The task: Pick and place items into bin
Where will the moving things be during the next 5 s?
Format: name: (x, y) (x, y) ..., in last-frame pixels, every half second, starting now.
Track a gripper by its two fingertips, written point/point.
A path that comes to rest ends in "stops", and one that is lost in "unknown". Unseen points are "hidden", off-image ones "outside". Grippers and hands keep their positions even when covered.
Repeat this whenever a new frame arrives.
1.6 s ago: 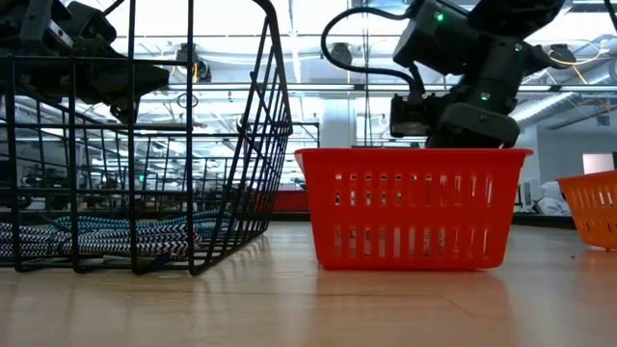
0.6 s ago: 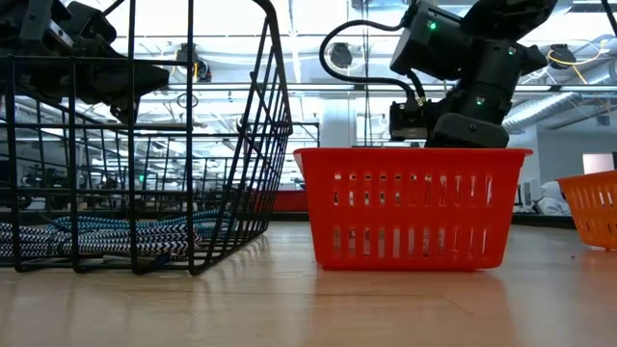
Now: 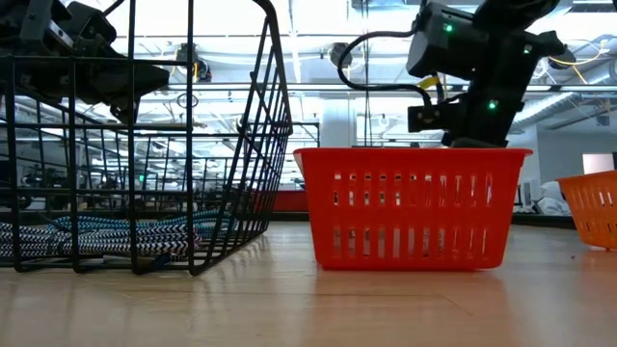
orange plastic basket: (594, 208) (594, 208) (594, 208) (594, 208) (594, 208) (594, 208) (602, 207) (611, 191) (615, 180) hidden hidden
robot's right gripper: (497, 244)/(488, 229) (496, 238)/(484, 220) (490, 228)/(477, 207) (476, 213)/(464, 189) (465, 203)/(453, 178) (460, 198)/(450, 177) (466, 194)/(453, 172) (464, 181)/(450, 157) (468, 178)/(456, 161) (465, 172)/(460, 165) (471, 169)/(465, 159)

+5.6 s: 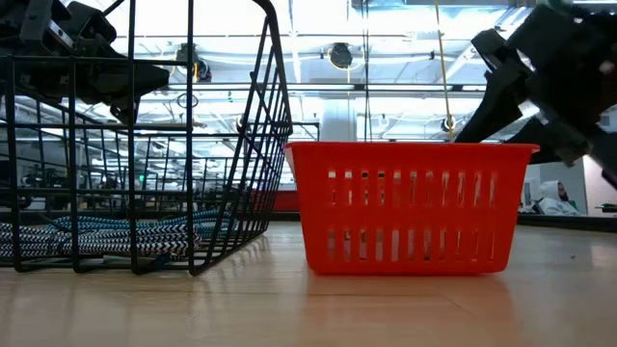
robot's left gripper: (172, 75)/(170, 72) (172, 75)/(170, 72) (172, 75)/(170, 72) (172, 75)/(170, 72) (171, 75)/(170, 72) (172, 75)/(170, 72) (172, 75)/(170, 72) (172, 75)/(170, 72) (172, 75)/(170, 72) (176, 52)/(175, 48) (176, 46)/(174, 41)
robot's right gripper: (468, 162)/(456, 144) (455, 107)/(444, 92) (472, 181)/(452, 173) (463, 232)/(444, 214) (441, 226)/(431, 213) (421, 180)/(420, 179) (415, 158)/(410, 161) (385, 148)/(389, 153) (395, 112)/(395, 149) (397, 117)/(398, 150) (397, 130)/(399, 156)

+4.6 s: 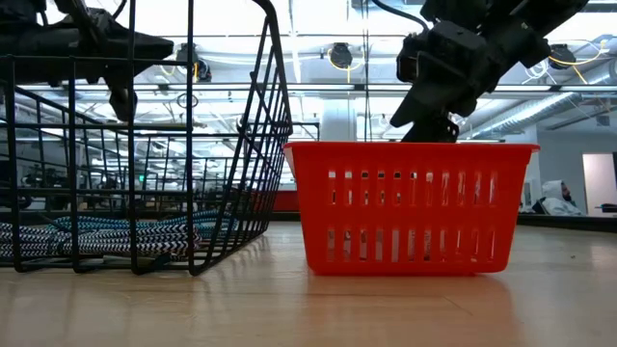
robot's left gripper: (176, 47)/(174, 42) (177, 48)/(176, 43) (186, 34)/(186, 32) (243, 60)/(243, 60) (296, 133)/(297, 132) (333, 160)/(333, 160) (342, 175)/(343, 175) (345, 215)/(346, 214) (335, 223)/(336, 222) (331, 226)/(331, 226) (335, 205)/(337, 205)
robot's right gripper: (395, 119)/(397, 150) (399, 138)/(404, 161) (404, 162)/(416, 177) (410, 158)/(426, 173) (412, 145)/(432, 163) (405, 177)/(429, 195) (397, 206)/(424, 224) (386, 202)/(412, 221) (384, 198)/(408, 219) (387, 200)/(411, 226) (387, 200)/(411, 226)

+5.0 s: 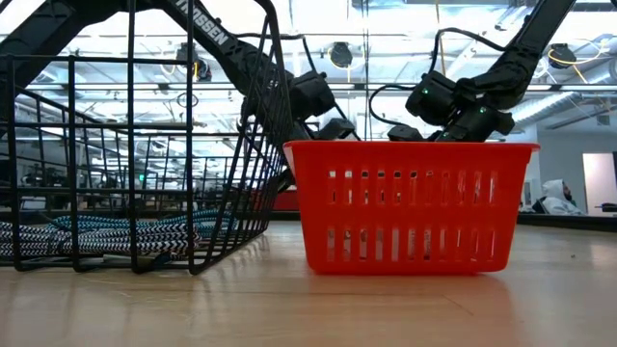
robot's left gripper: (335, 205)/(337, 205) (331, 210)/(331, 210) (325, 218)/(325, 218) (327, 231)/(328, 231) (325, 233)/(326, 233) (323, 234)/(323, 234) (332, 233)/(332, 232) (340, 228)/(341, 227) (349, 221)/(350, 220) (350, 217)/(352, 215) (352, 212)/(354, 211)
robot's right gripper: (387, 200)/(411, 226) (387, 200)/(411, 226) (387, 198)/(410, 225) (384, 193)/(408, 223) (374, 191)/(395, 223) (372, 182)/(391, 215) (342, 116)/(348, 157) (343, 125)/(350, 162) (343, 131)/(347, 157) (340, 127)/(343, 148) (356, 137)/(359, 166)

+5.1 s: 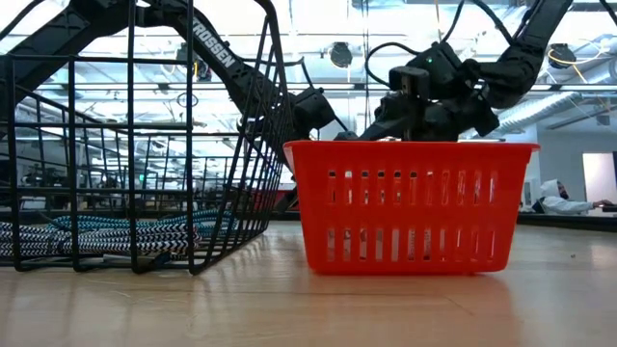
flat white box: hidden hidden hidden hidden hidden hidden (317, 224) (313, 224) (308, 224) (306, 224) (299, 224)
robot's left gripper: (353, 212)/(354, 211) (352, 213)/(353, 213) (368, 197)/(368, 197) (353, 211)/(353, 211) (350, 241)/(351, 241) (348, 216)/(349, 216) (320, 209)/(320, 209) (292, 214)/(292, 214) (282, 215)/(282, 215) (293, 211)/(294, 211) (264, 217)/(265, 217)
robot's right gripper: (359, 139)/(363, 169) (399, 153)/(407, 171) (433, 194)/(445, 205) (424, 224)/(440, 236) (397, 209)/(411, 225) (381, 184)/(392, 202) (373, 149)/(381, 165) (386, 195)/(397, 207) (371, 217)/(382, 229) (355, 199)/(362, 212) (346, 182)/(350, 195)

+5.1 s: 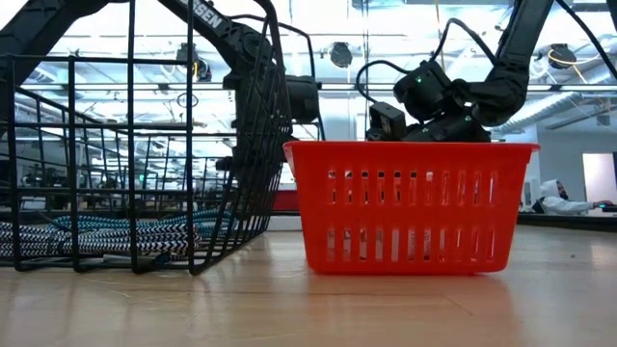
black and white braided cable: (98, 243) (87, 245) stops
robot's left gripper: (259, 214)/(259, 214) (257, 212)/(258, 212) (286, 224)/(286, 224) (338, 208)/(338, 208) (303, 193)/(303, 193) (313, 221)/(313, 221) (316, 243)/(317, 242) (318, 236)/(319, 235) (310, 237)/(312, 236) (335, 230)/(337, 229) (346, 225)/(348, 223)
robot's right gripper: (345, 183)/(350, 196) (350, 191)/(356, 204) (350, 178)/(356, 192) (367, 166)/(373, 179) (397, 186)/(406, 195) (382, 199)/(399, 218) (363, 196)/(378, 221) (360, 188)/(373, 214) (351, 164)/(358, 187) (349, 122)/(350, 148) (345, 119)/(346, 145)

